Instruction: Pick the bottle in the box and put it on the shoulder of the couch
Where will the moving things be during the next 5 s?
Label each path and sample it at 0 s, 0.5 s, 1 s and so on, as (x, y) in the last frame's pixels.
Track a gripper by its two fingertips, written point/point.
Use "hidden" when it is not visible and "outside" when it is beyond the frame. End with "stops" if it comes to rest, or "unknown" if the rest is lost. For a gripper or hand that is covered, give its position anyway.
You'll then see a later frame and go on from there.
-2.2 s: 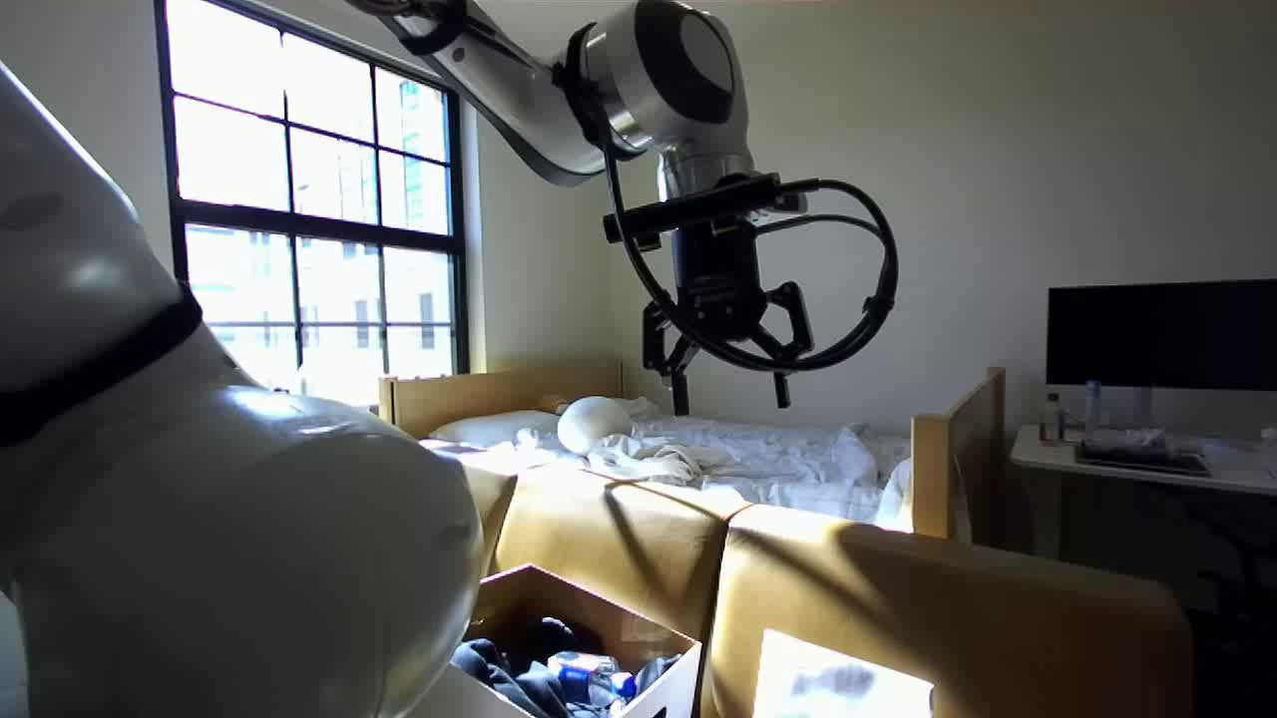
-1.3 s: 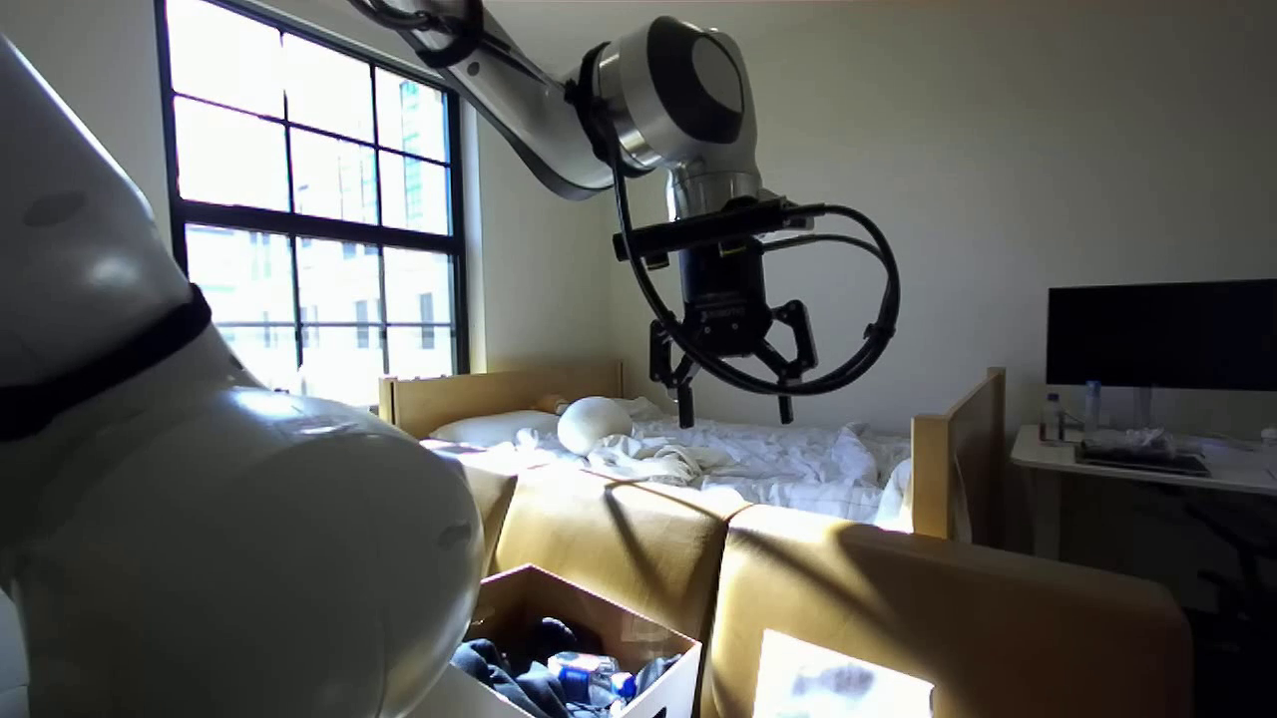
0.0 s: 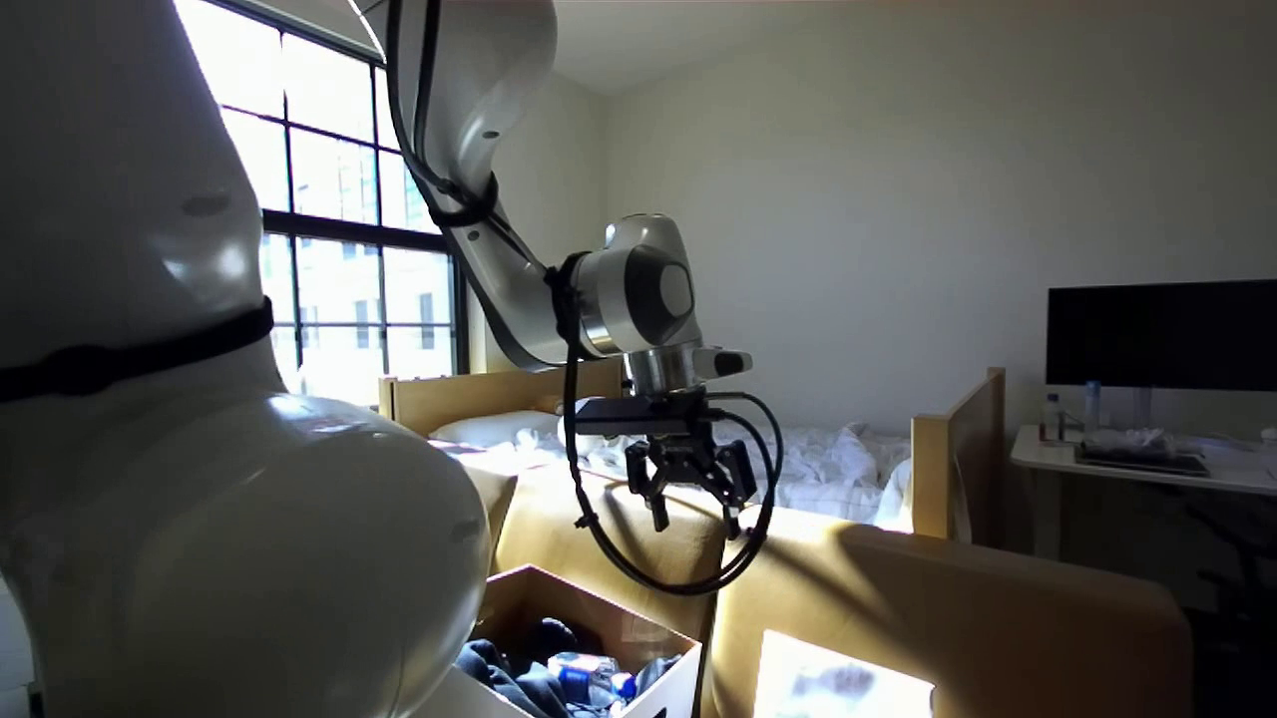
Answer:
gripper: (737, 536)/(671, 529) (611, 537)/(559, 522) (604, 544)/(554, 528) (595, 585)/(565, 557) (541, 633)/(533, 593) (544, 632)/(539, 592) (583, 703)/(592, 659) (601, 698)/(619, 653) outside/(622, 679) outside/(621, 694) (615, 715)/(618, 708)

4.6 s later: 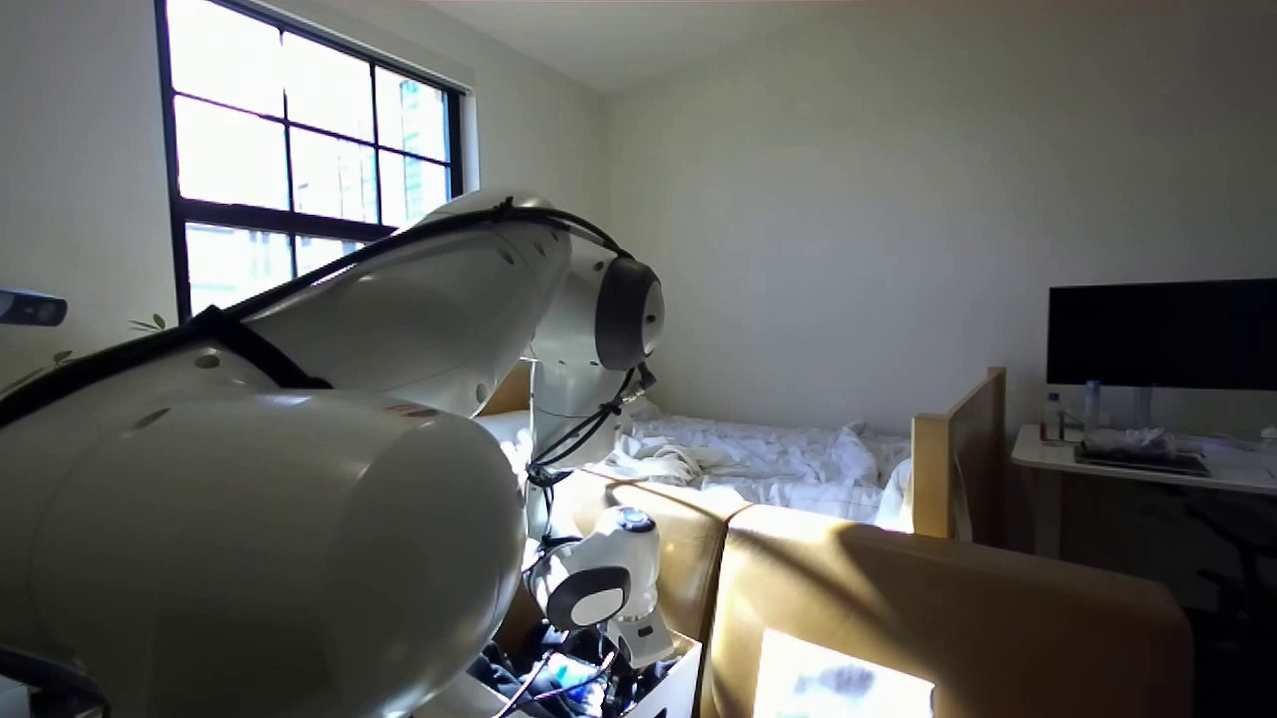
clear water bottle with blue cap: (573, 678) (566, 668) (559, 657) (548, 647) (542, 646) (549, 655) (561, 660) (574, 660) stops
gripper: outside/(622, 703) (612, 704)/(613, 700) (581, 639)/(581, 635) (527, 610)/(526, 606) (531, 586)/(529, 581) (546, 629)/(537, 608) (579, 686)/(575, 646) (590, 676)/(590, 633) (591, 672)/(591, 634) (605, 677)/(603, 631) (589, 668)/(587, 619)

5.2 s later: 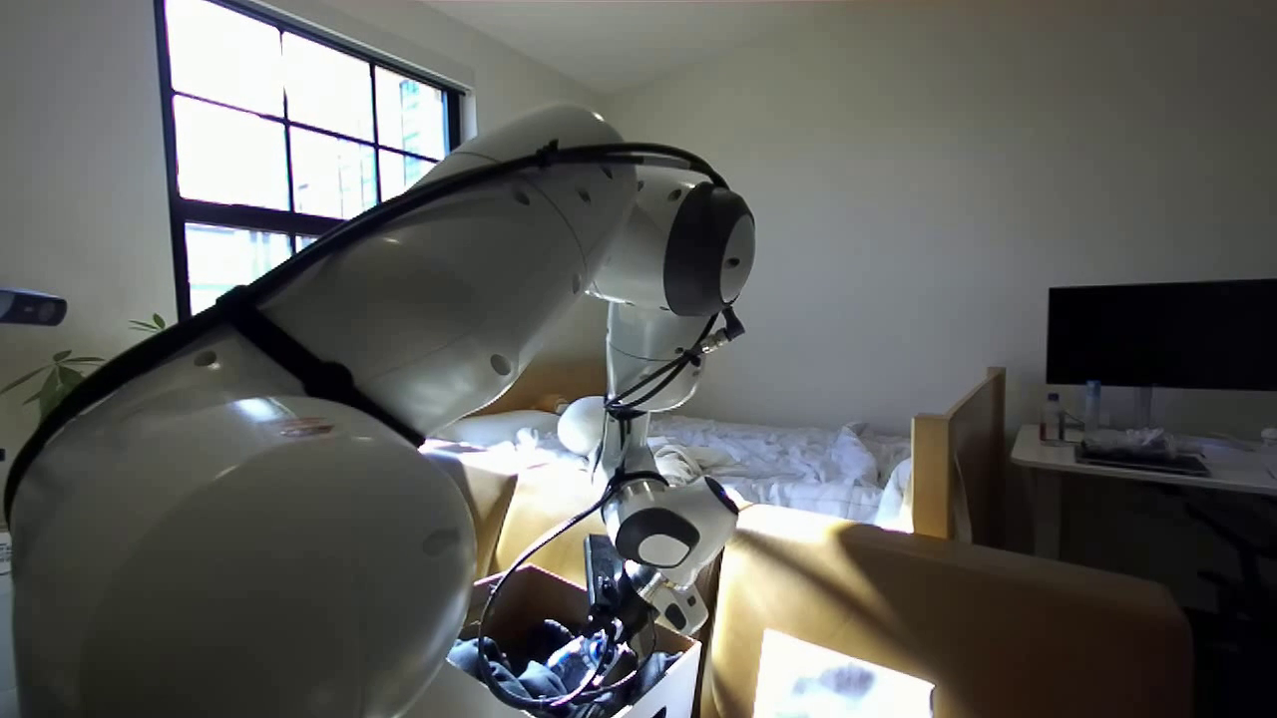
gripper: (587, 688)/(584, 638) (584, 692)/(580, 643) (603, 688)/(597, 641) (620, 674)/(613, 628) (624, 684)/(620, 639) (633, 689)/(627, 646) (588, 702)/(581, 660) (544, 682)/(529, 644) (529, 644)/(506, 608) (576, 684)/(552, 646) (584, 715)/(563, 674)

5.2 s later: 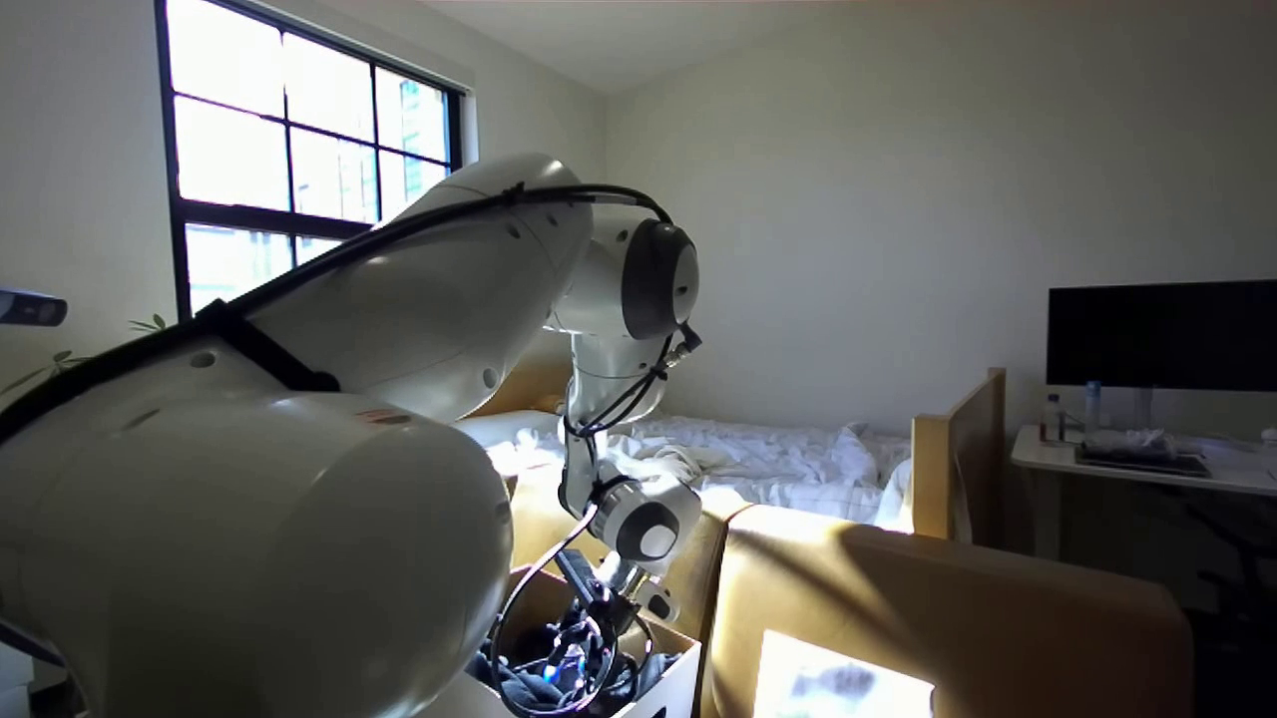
gripper: (572, 709)/(553, 668) (583, 708)/(563, 667) (614, 655)/(591, 622) (617, 638)/(593, 607) (610, 686)/(589, 649) (601, 681)/(581, 643) (619, 668)/(599, 631) (626, 694)/(611, 660) (618, 679)/(613, 662) (594, 648)/(593, 641) (591, 651)/(582, 623)

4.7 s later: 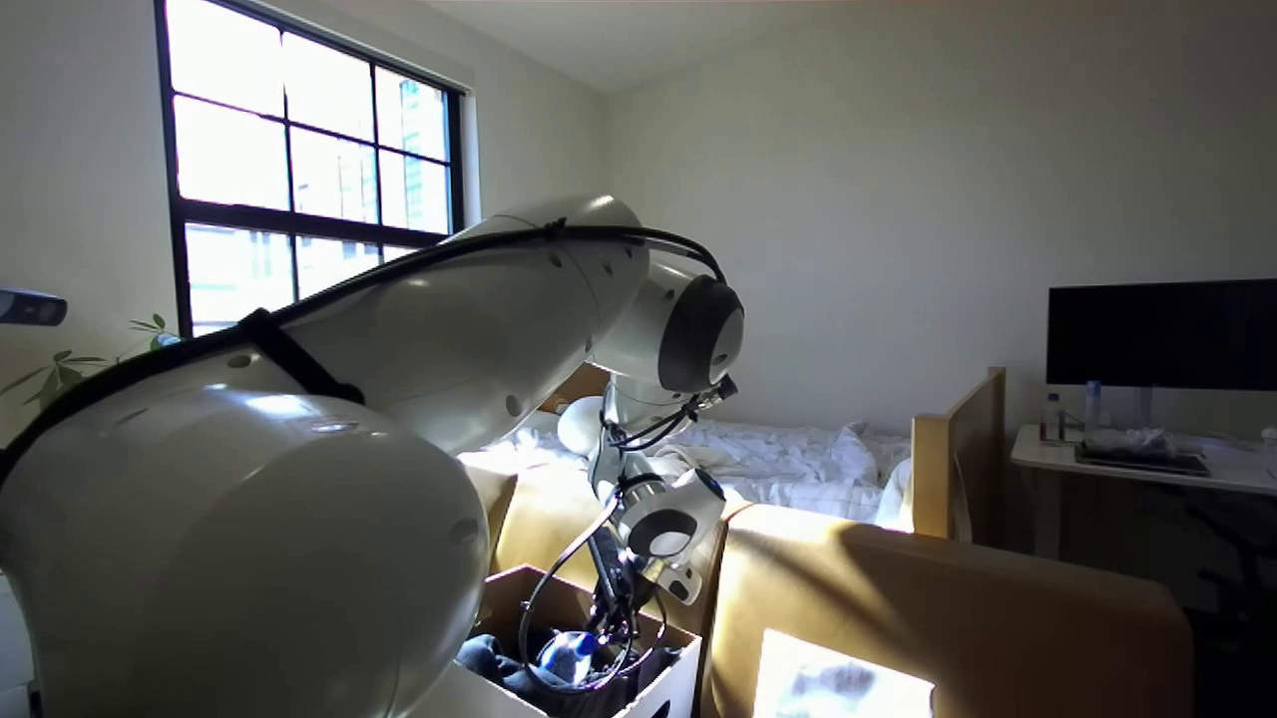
clear water bottle with blue cap: (577, 656) (575, 655) (577, 660) (578, 660) (578, 659) (577, 657) (584, 606) (594, 543) (694, 461) (881, 485) (1078, 586)
gripper: (593, 647)/(589, 630) (584, 665)/(572, 626) (575, 684)/(563, 636) (597, 683)/(585, 636) (596, 676)/(590, 650) (597, 667)/(592, 647) (595, 617)/(585, 602) (608, 506)/(593, 502) (698, 398)/(682, 405) (885, 399)/(863, 408) (1087, 480)/(1051, 482)

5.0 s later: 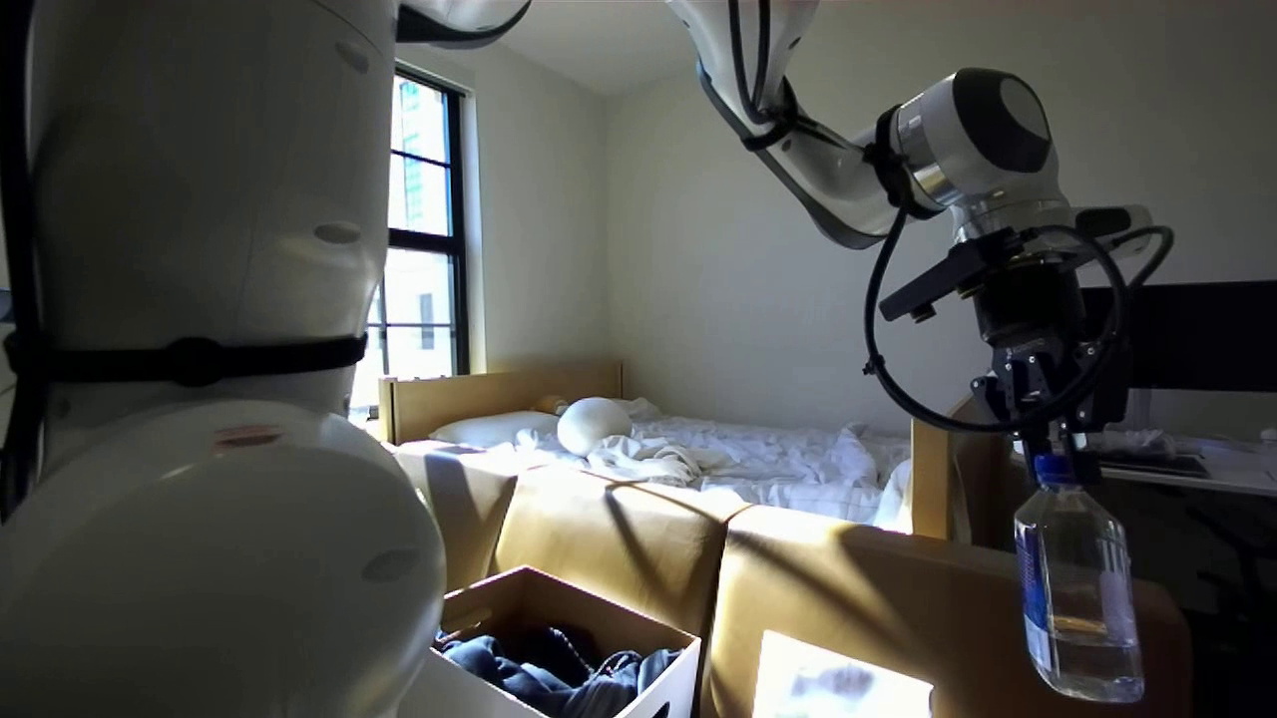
clear water bottle with blue cap: (1078, 586) (1013, 576) (1079, 574) (1215, 580) hidden hidden hidden hidden hidden hidden hidden
gripper: (1087, 480)/(1051, 482) (994, 480)/(964, 485) (1091, 470)/(1057, 473) (1244, 501)/(1212, 493) outside outside outside outside outside outside outside/(1275, 665)

